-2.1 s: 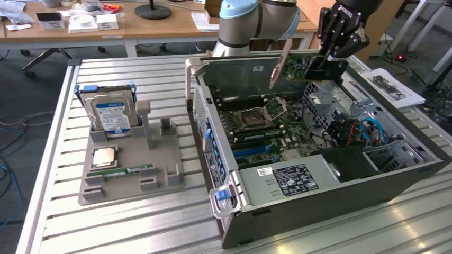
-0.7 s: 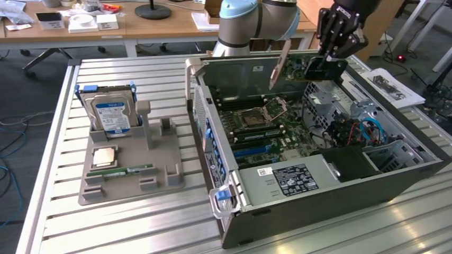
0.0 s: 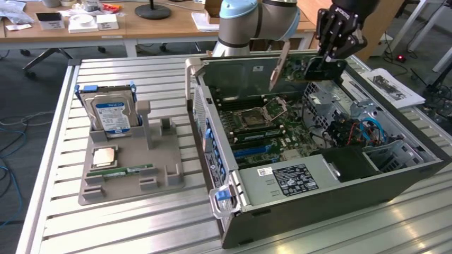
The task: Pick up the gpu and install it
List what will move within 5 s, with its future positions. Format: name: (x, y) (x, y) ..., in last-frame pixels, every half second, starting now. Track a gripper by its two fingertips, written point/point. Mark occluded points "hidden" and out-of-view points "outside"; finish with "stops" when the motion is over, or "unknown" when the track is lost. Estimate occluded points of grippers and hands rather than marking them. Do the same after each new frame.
green graphics card: (308, 68) (306, 68) (303, 69) (301, 70) (298, 71) (297, 71) (296, 72) (295, 73) (294, 75) (293, 77) (292, 79)
black robot gripper: (319, 69)/(318, 66) (316, 70)/(316, 66) (314, 71)/(313, 67) (311, 71)/(311, 68) (309, 72)/(308, 68) (307, 73)/(306, 69) (307, 73)/(306, 70) (306, 75)/(305, 71) (305, 77)/(304, 73) (304, 79)/(303, 76) (303, 81)/(302, 77)

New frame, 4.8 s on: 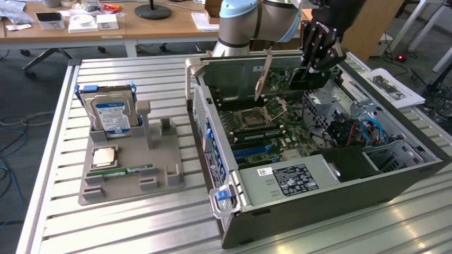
green graphics card: (292, 78) (291, 79) (290, 80) (289, 80) (288, 82) (287, 83) (287, 83) stops
black robot gripper: (303, 80)/(302, 77) (302, 81)/(301, 77) (301, 81)/(300, 78) (300, 82)/(299, 78) (299, 83)/(298, 80) (298, 85)/(297, 81) (297, 85)/(297, 82) stops

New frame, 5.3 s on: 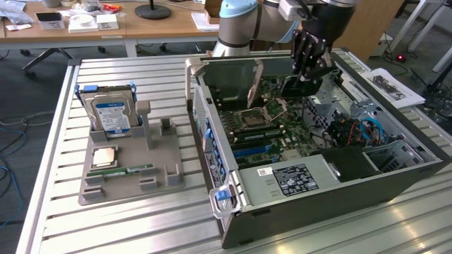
green graphics card: (285, 86) (285, 87) (286, 89) (286, 91) (285, 92) (285, 93) (285, 93) (285, 93) (284, 96) (282, 99) (281, 100)
black robot gripper: (295, 88)/(295, 85) (295, 89)/(295, 85) (296, 91)/(295, 87) (296, 92)/(296, 89) (296, 93)/(295, 90) (295, 94)/(295, 91) (295, 95)/(295, 91) (295, 95)/(295, 91) (294, 98)/(293, 94) (292, 101)/(292, 97) (291, 101)/(291, 98)

